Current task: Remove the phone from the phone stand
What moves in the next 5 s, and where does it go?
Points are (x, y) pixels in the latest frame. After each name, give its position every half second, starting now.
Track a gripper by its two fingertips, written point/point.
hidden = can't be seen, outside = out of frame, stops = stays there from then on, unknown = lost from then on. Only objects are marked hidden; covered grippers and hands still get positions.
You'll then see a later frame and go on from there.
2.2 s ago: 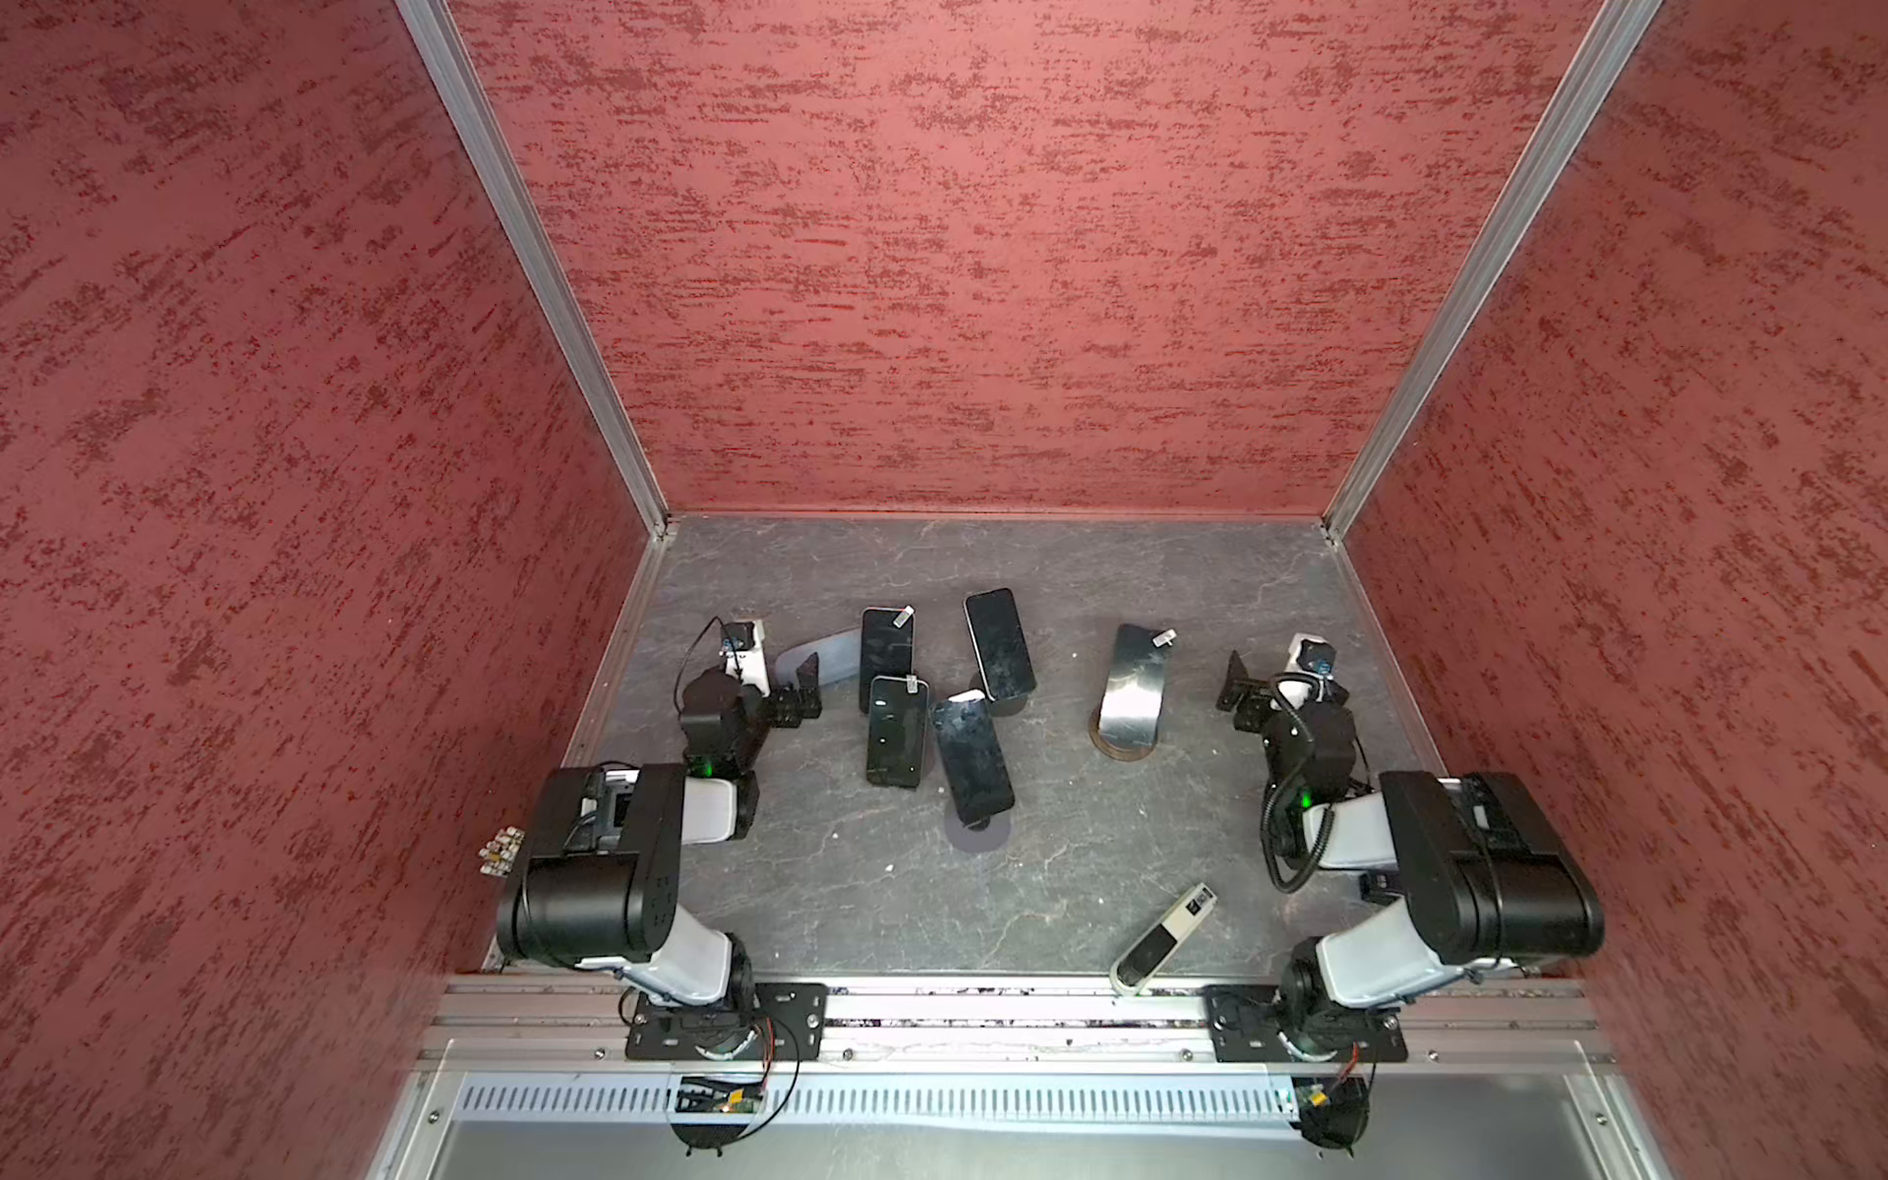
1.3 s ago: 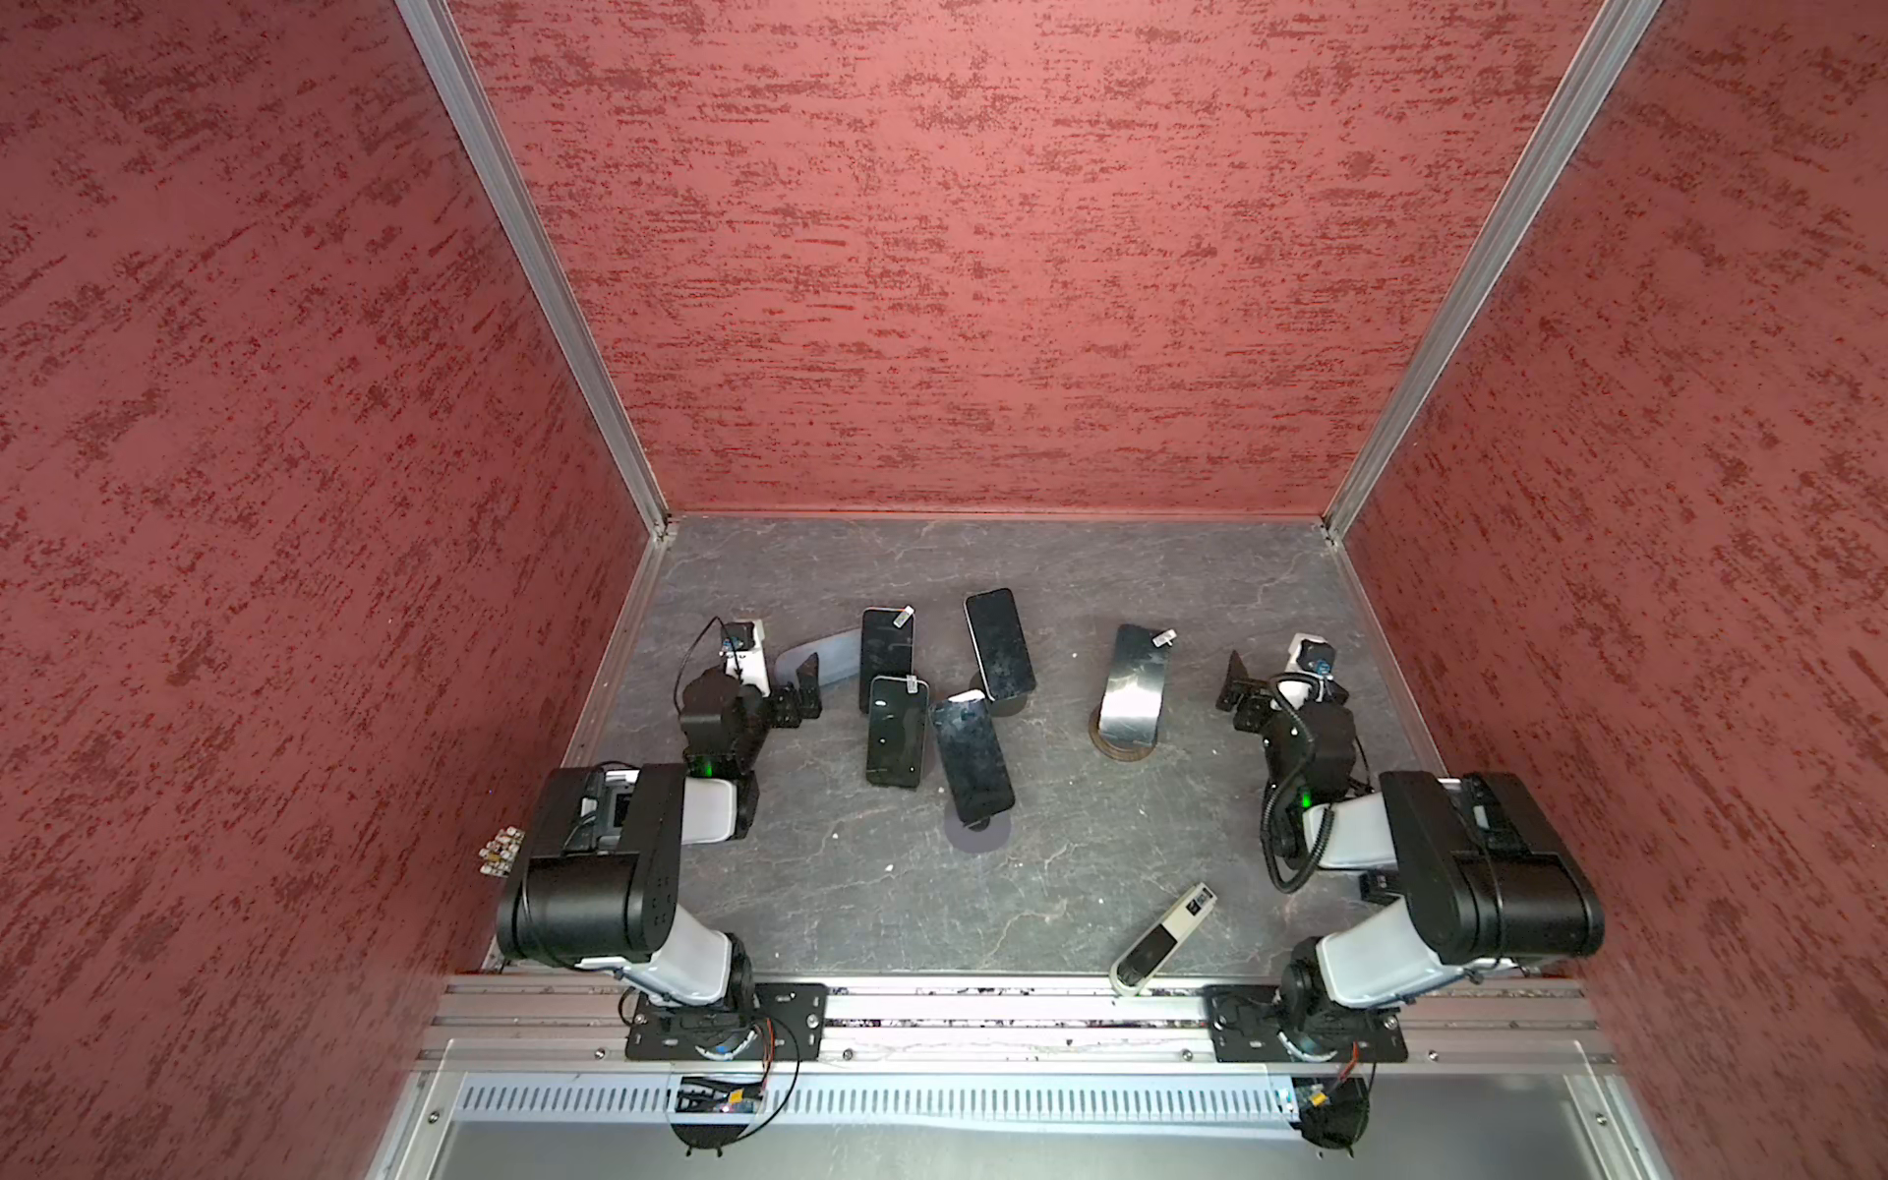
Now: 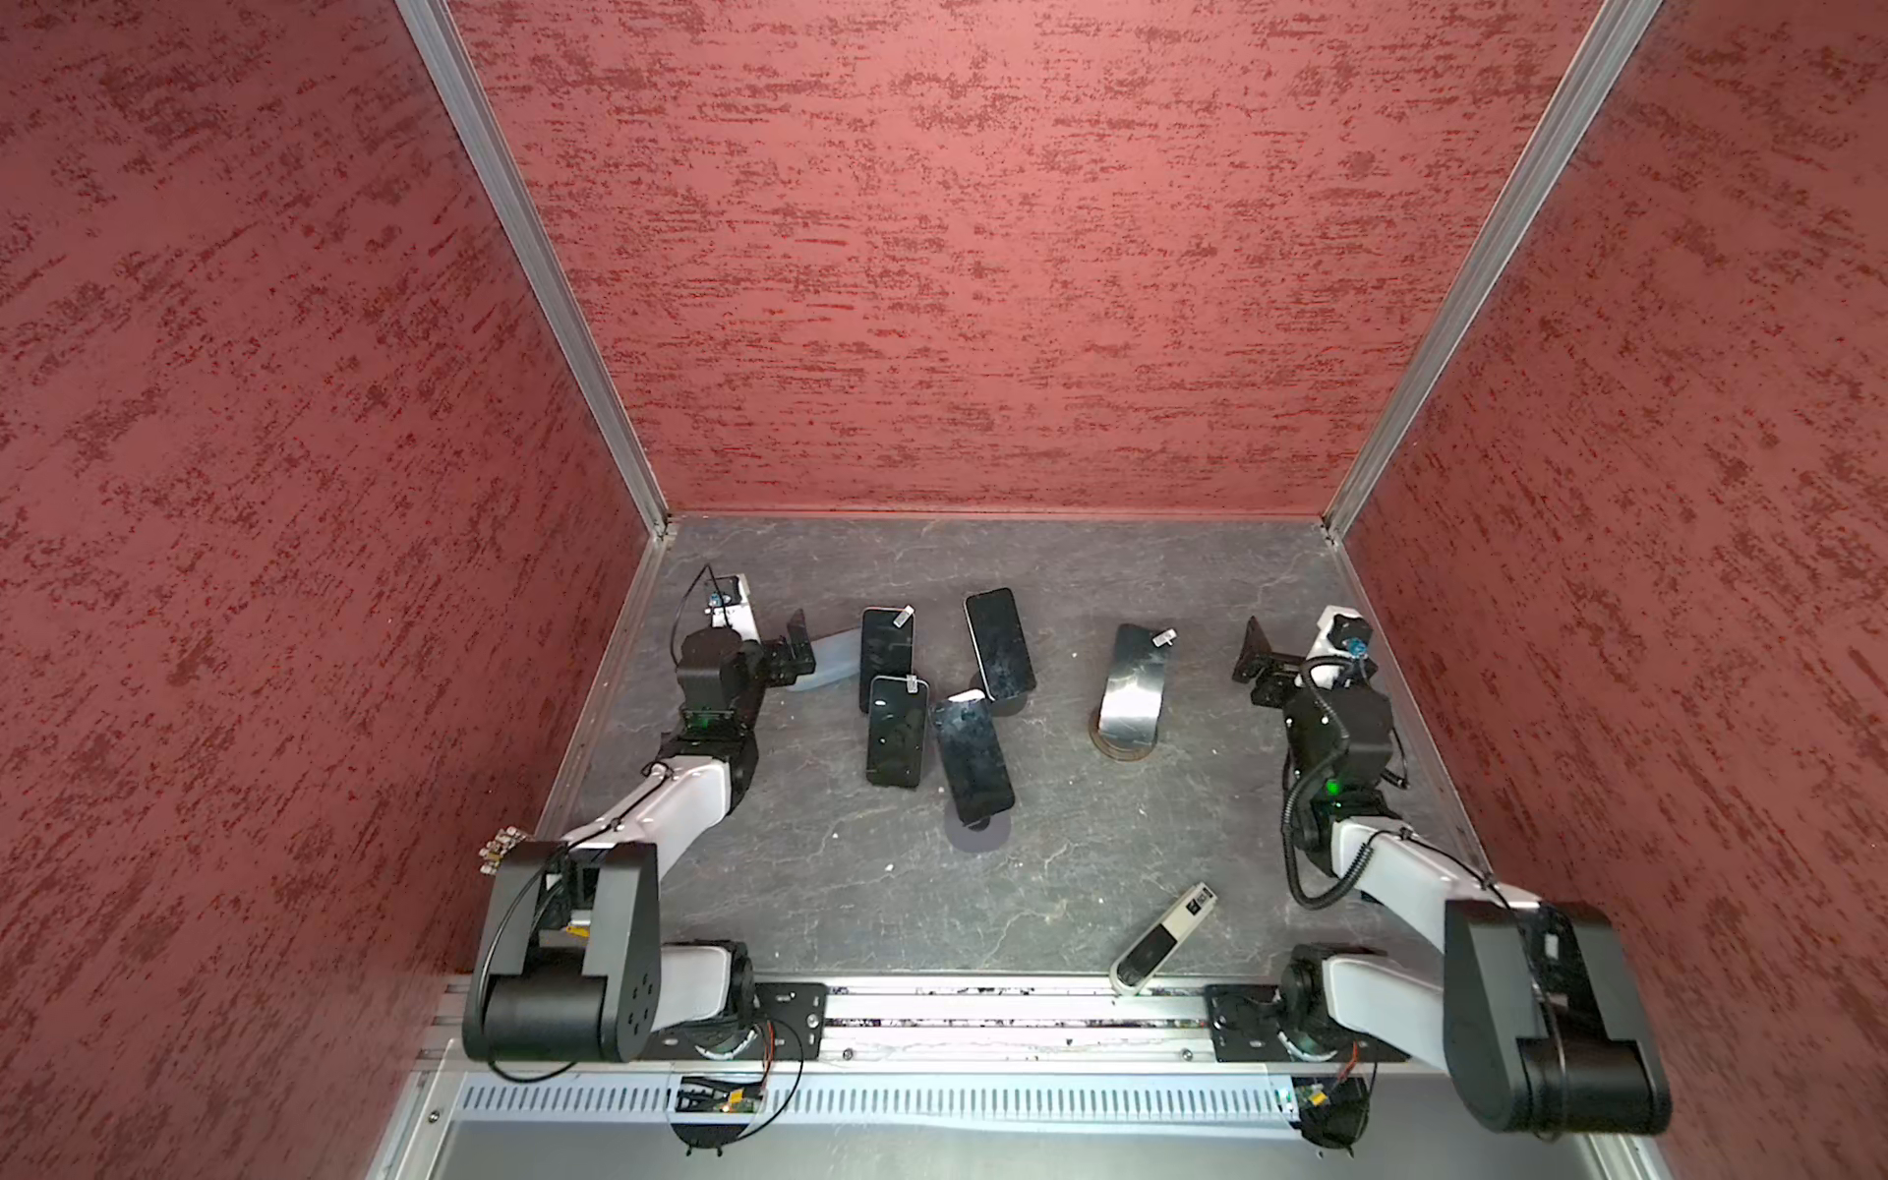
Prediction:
glossy phone with white tag: (1133, 684) (1133, 684) (1133, 684) (1133, 684) (1133, 684) (1133, 684) (1133, 684) (1133, 684) (1133, 684) (1141, 675) (1162, 658)
left gripper: (799, 614)/(808, 664) (832, 628)/(840, 677) (875, 661)/(875, 709) (902, 663)/(902, 713) (944, 676)/(941, 726) stops
right gripper: (1236, 676)/(1251, 619) (1222, 632)/(1237, 585) (1166, 652)/(1184, 607) (1120, 678)/(1140, 636) (1103, 690)/(1148, 673) (1091, 684)/(1153, 681) (1096, 690)/(1159, 690) (1098, 690)/(1159, 690) (1100, 690)/(1159, 690) (1110, 679)/(1168, 681) (1136, 658)/(1189, 664)

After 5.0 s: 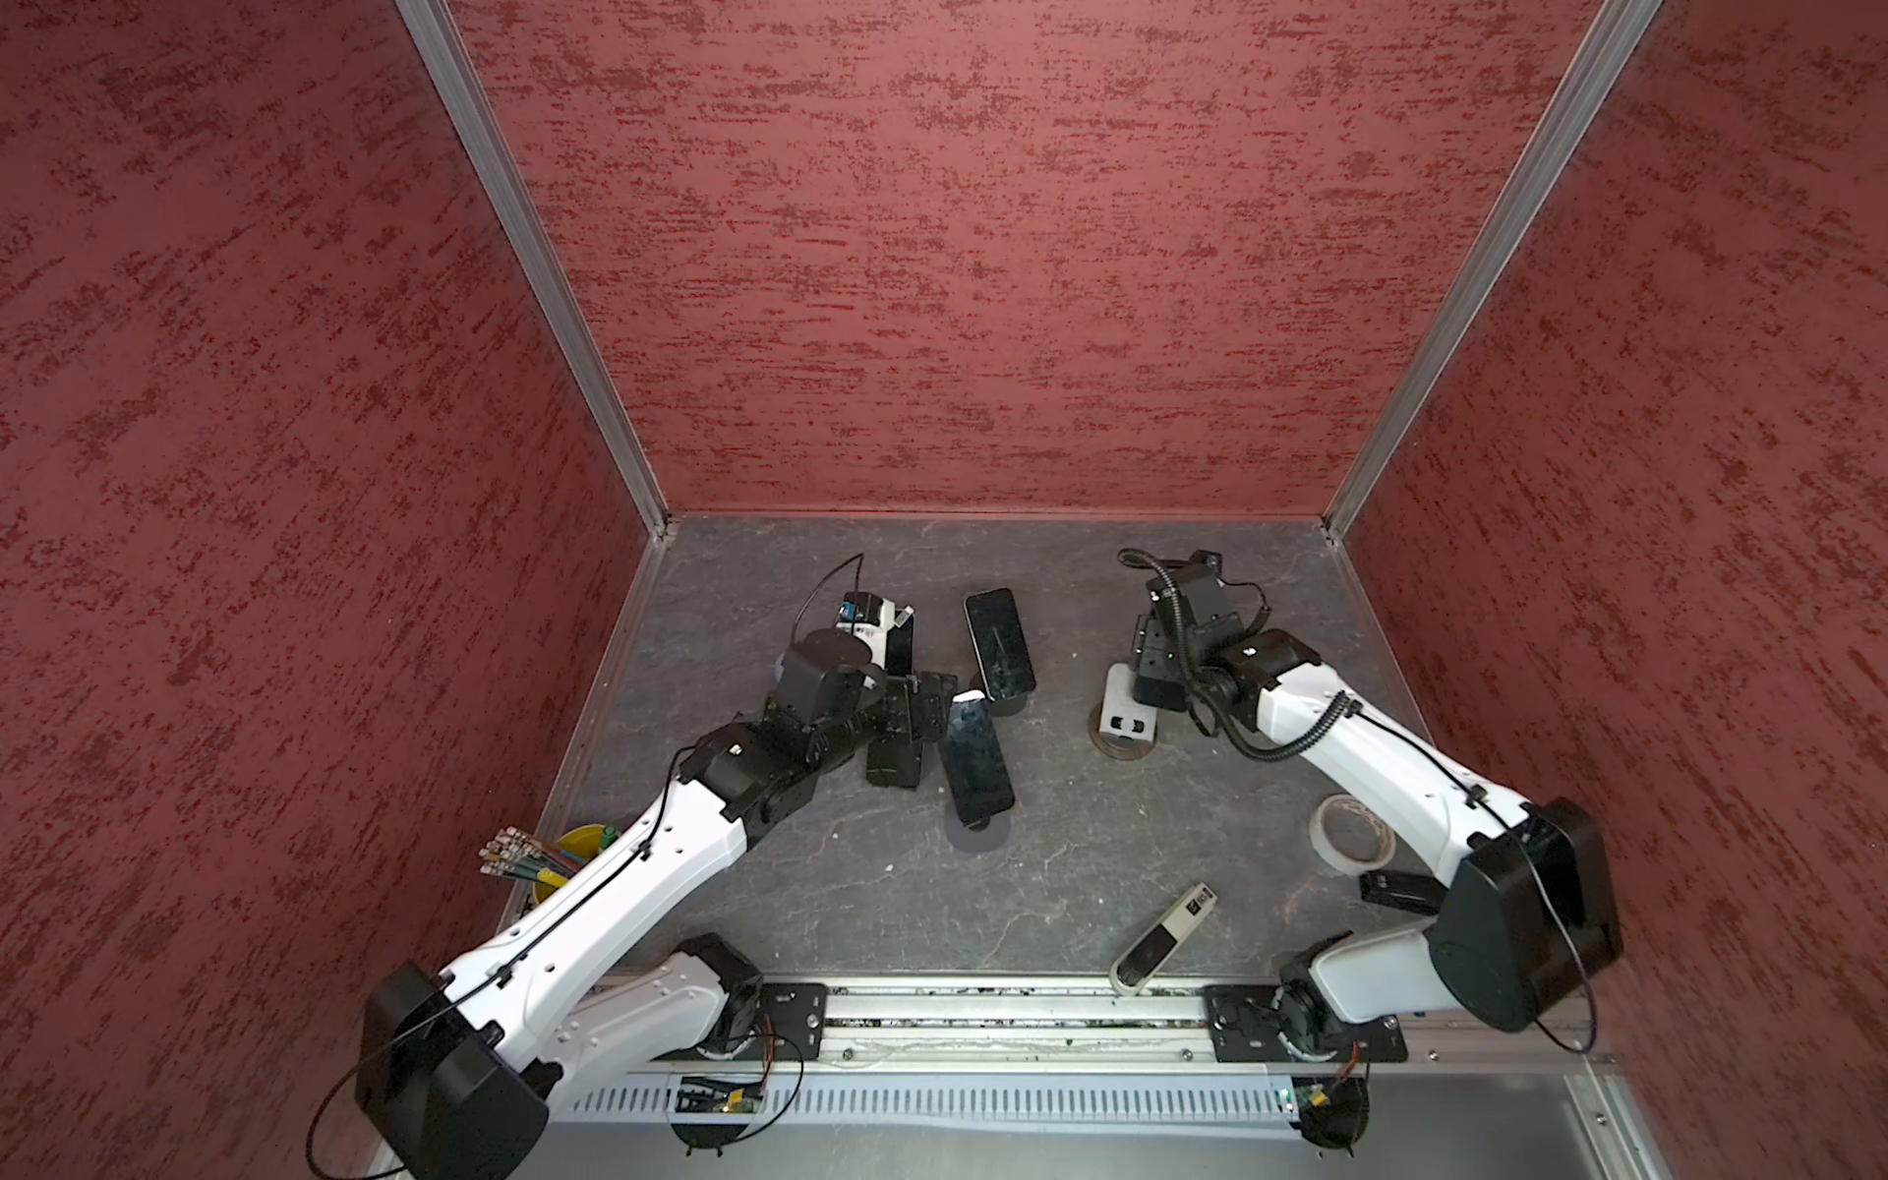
glossy phone with white tag: (1162, 658) (1224, 681) (1203, 687) (1186, 682) (1176, 673) stops
right gripper: (1136, 658)/(1189, 664) (1198, 678)/(1251, 684) (1176, 681)/(1230, 684) (1160, 673)/(1213, 674) (1149, 664)/(1202, 664) (1146, 660)/(1199, 660) (1143, 658)/(1198, 658) (1140, 658)/(1199, 658) (1149, 655)/(1203, 650) (1173, 648)/(1211, 631) (1143, 664)/(1180, 648)

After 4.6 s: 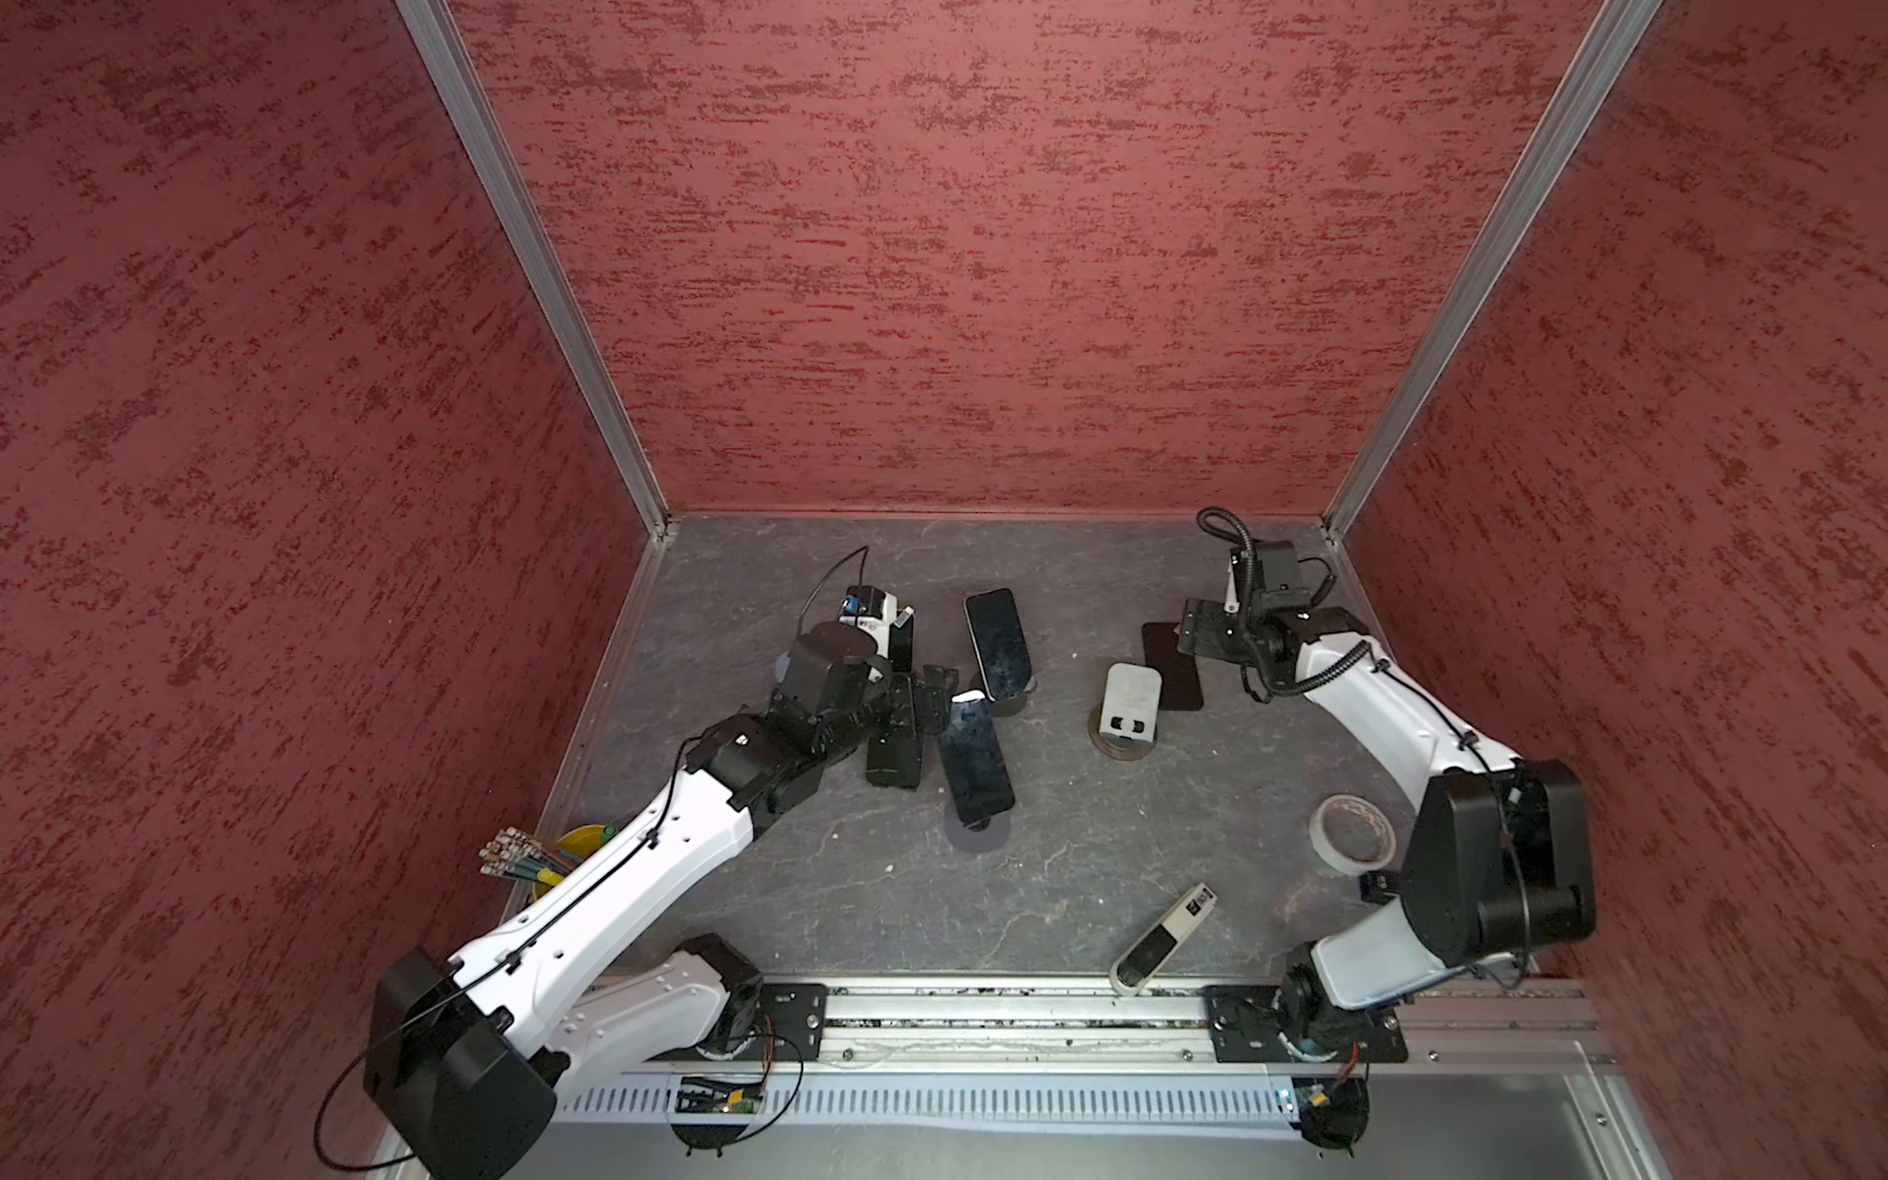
silver phone stand with wooden base: (1124, 714) (1124, 714) (1124, 714) (1124, 714) (1124, 714) (1120, 712) (1096, 676) (1078, 626) (1080, 602) stops
left gripper: (953, 670)/(950, 720) (986, 696)/(979, 744) (1000, 708)/(990, 755) (993, 715)/(982, 762) (987, 717)/(975, 764) (985, 717)/(973, 764) stops
right gripper: (1180, 646)/(1212, 625) (1129, 670)/(1168, 656) (1100, 688)/(1149, 679) (1093, 701)/(1152, 700) (1091, 705)/(1151, 705) (1094, 703)/(1146, 703) (1073, 664)/(1123, 664) (1057, 617)/(1105, 617) (1062, 590)/(1106, 590) stops

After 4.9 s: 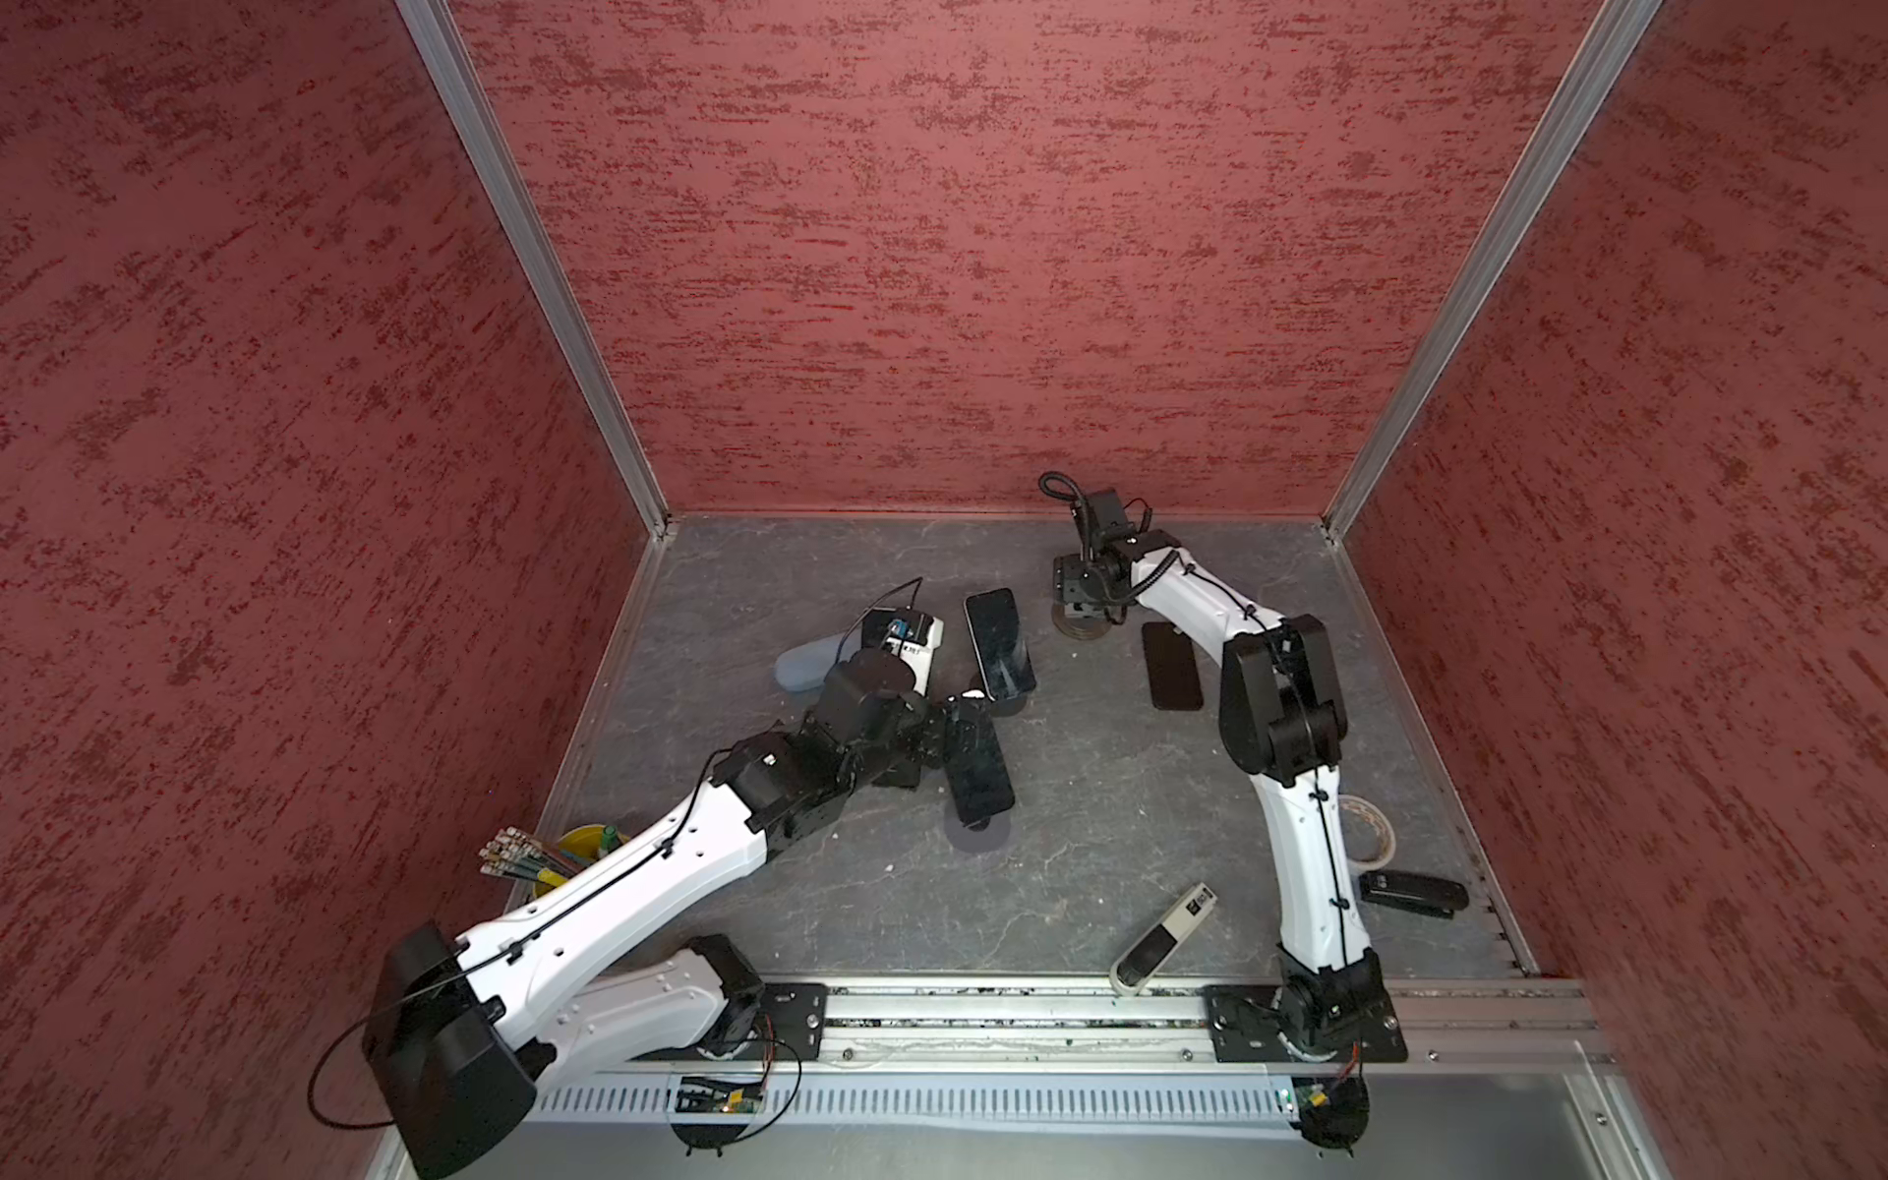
left gripper: (971, 717)/(962, 764) (973, 717)/(964, 764) (965, 719)/(958, 766) (958, 720)/(952, 767) (953, 717)/(948, 766) (934, 720)/(930, 770) (902, 729)/(903, 779) (882, 735)/(885, 785) (882, 735)/(885, 785) (887, 736)/(890, 786) (911, 734)/(911, 786)
right gripper: (1056, 587)/(1112, 587) (1066, 575)/(1117, 577) (1090, 606)/(1132, 597) (1096, 650)/(1130, 630) (1064, 695)/(1090, 663) (1016, 737)/(1031, 693) (971, 764)/(1007, 734) (943, 778)/(999, 761) (942, 775)/(1003, 760) (947, 766)/(1006, 753) (977, 755)/(1036, 744)

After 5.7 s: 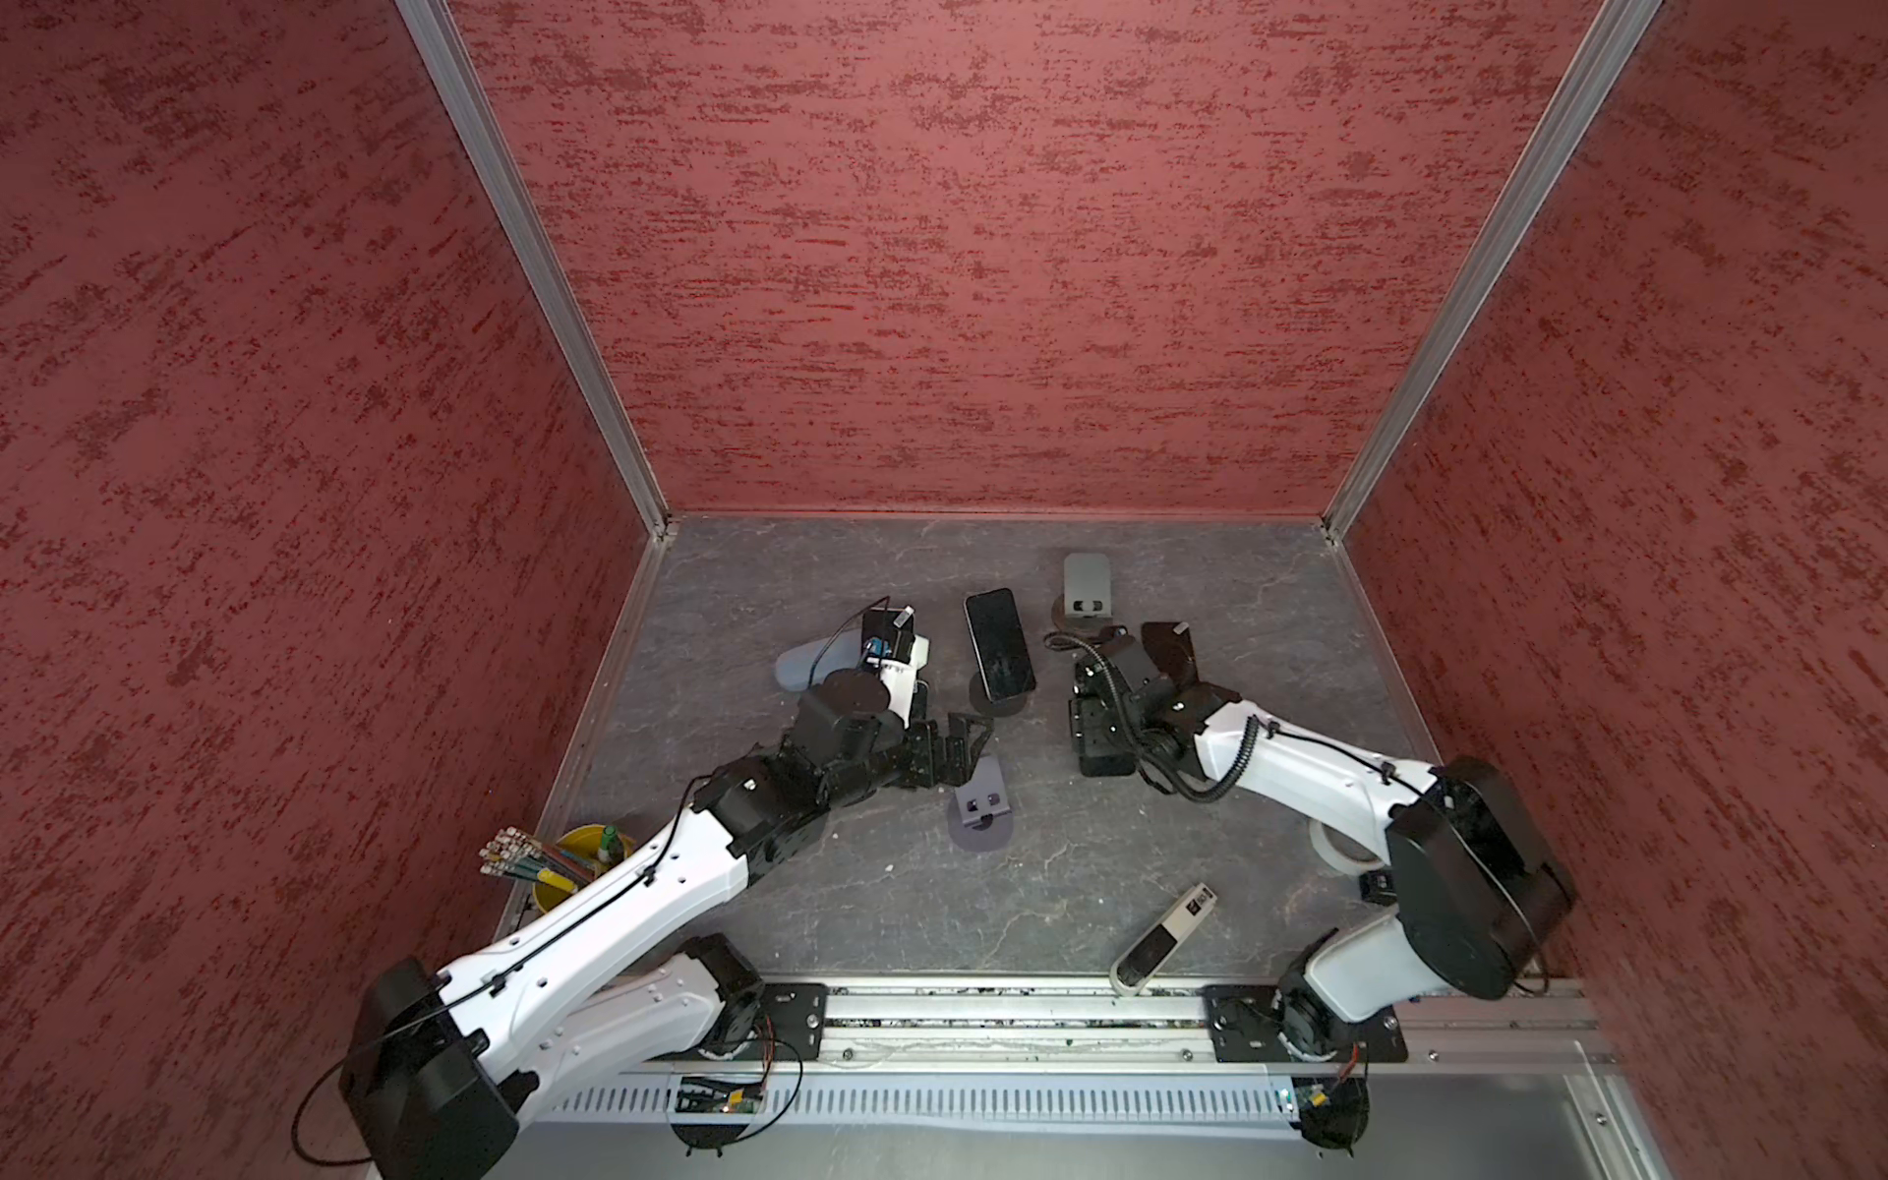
dark blue-black phone: (1100, 726) (1105, 720) (1104, 710) (1105, 701) (1112, 695) (1115, 691) (1117, 682) stops
right gripper: (1074, 732)/(1130, 726) (1076, 725)/(1132, 720) (1075, 712)/(1131, 708) (1076, 701)/(1131, 698) (1085, 693)/(1139, 690) (1086, 688)/(1142, 685) (1086, 678)/(1142, 675) (1083, 671)/(1143, 668) (1081, 671)/(1146, 668) (1080, 680)/(1141, 673) (1072, 697)/(1125, 682)

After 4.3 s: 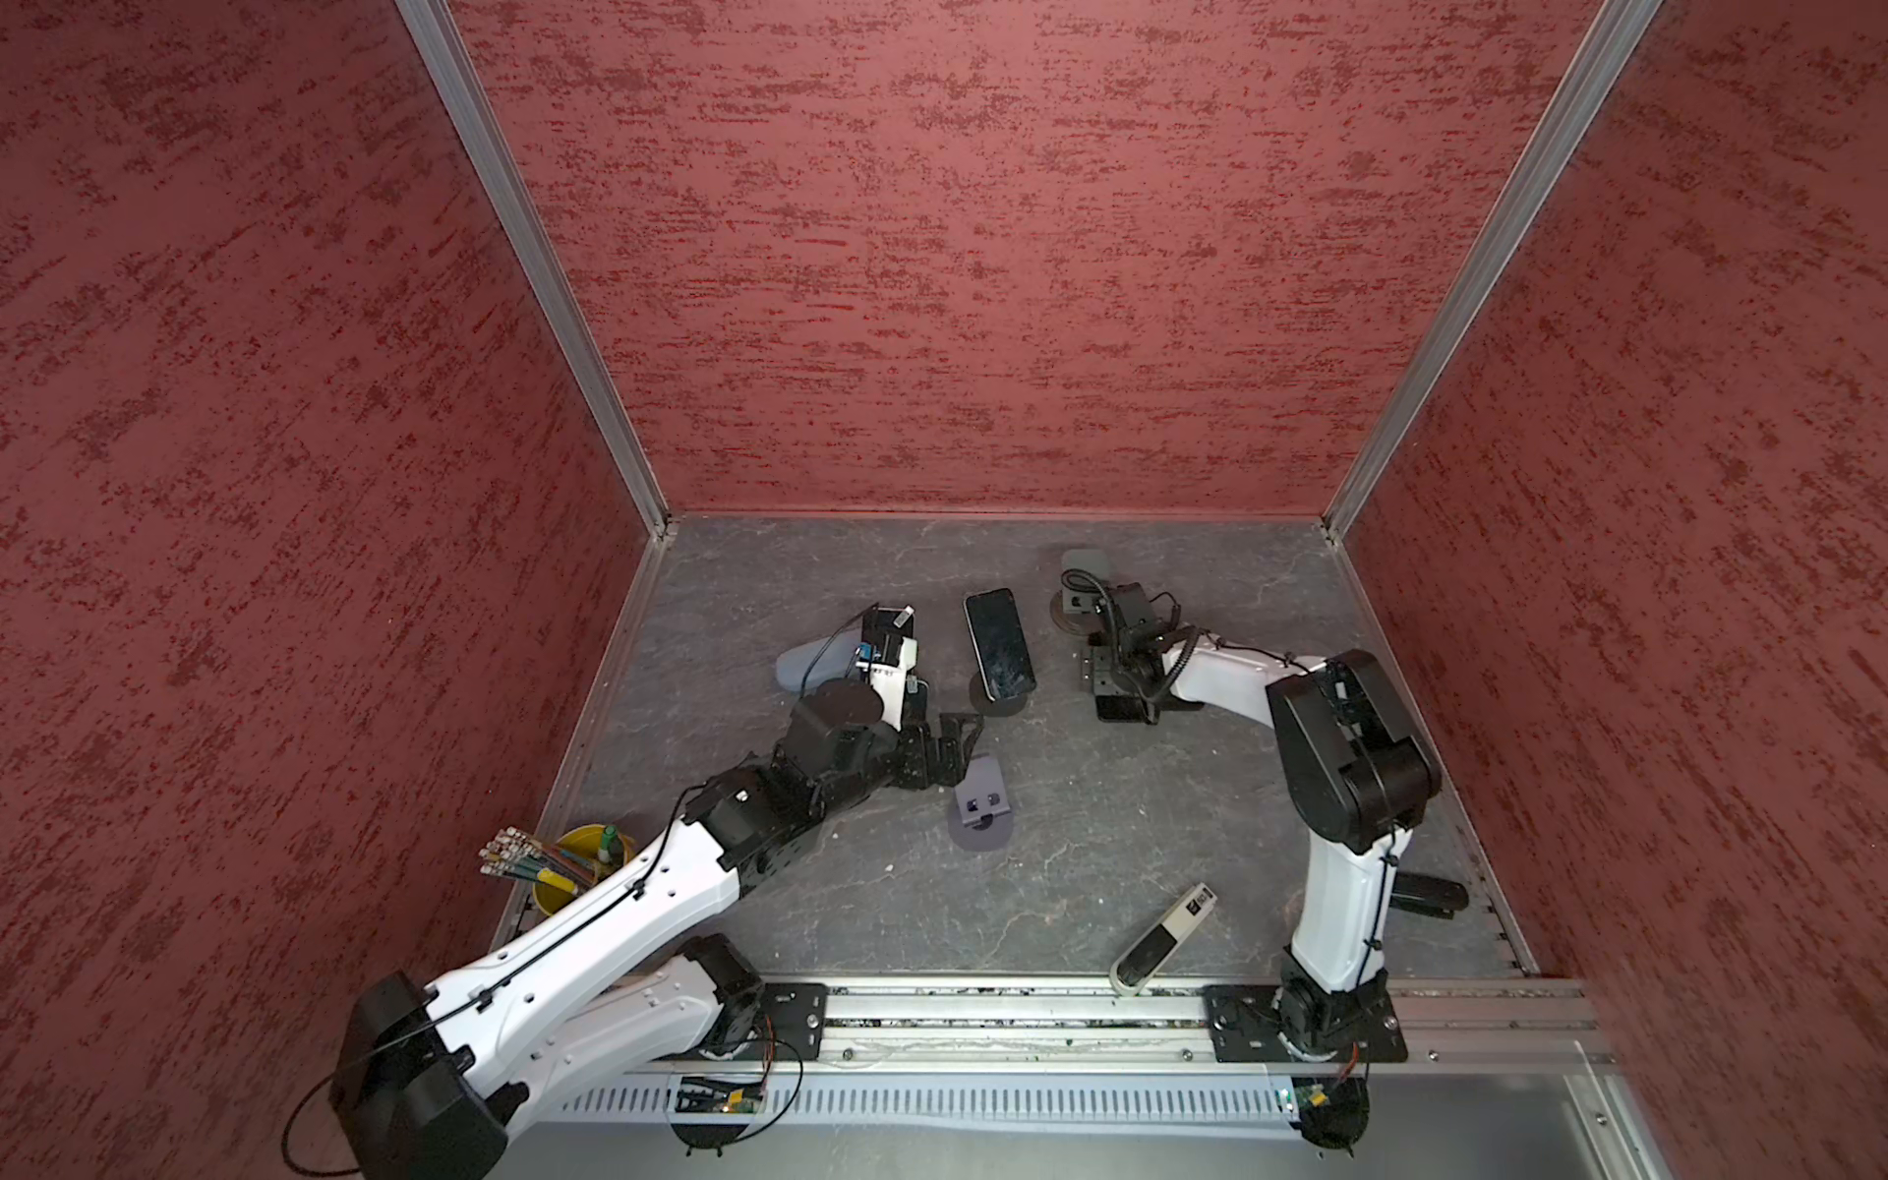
purple-grey phone stand: (979, 802) (979, 802) (979, 802) (979, 802) (979, 802) (981, 802) (997, 792) (1042, 754) (1089, 680) (1077, 615) (1057, 584)
left gripper: (976, 720)/(962, 779) (974, 718)/(960, 777) (971, 717)/(959, 776) (948, 721)/(939, 777) (923, 726)/(917, 779) (917, 729)/(914, 782) (915, 728)/(912, 782) (922, 724)/(917, 781) (948, 719)/(933, 781) stops
right gripper: (1083, 673)/(1148, 670) (1075, 690)/(1131, 678) (1068, 708)/(1115, 687) (1012, 758)/(1059, 734) (953, 805)/(1003, 782) (949, 793)/(1006, 778) (970, 783)/(1014, 772) (1016, 746)/(1060, 738) (1063, 677)/(1106, 668) (1053, 612)/(1094, 603) (1033, 581)/(1075, 573)

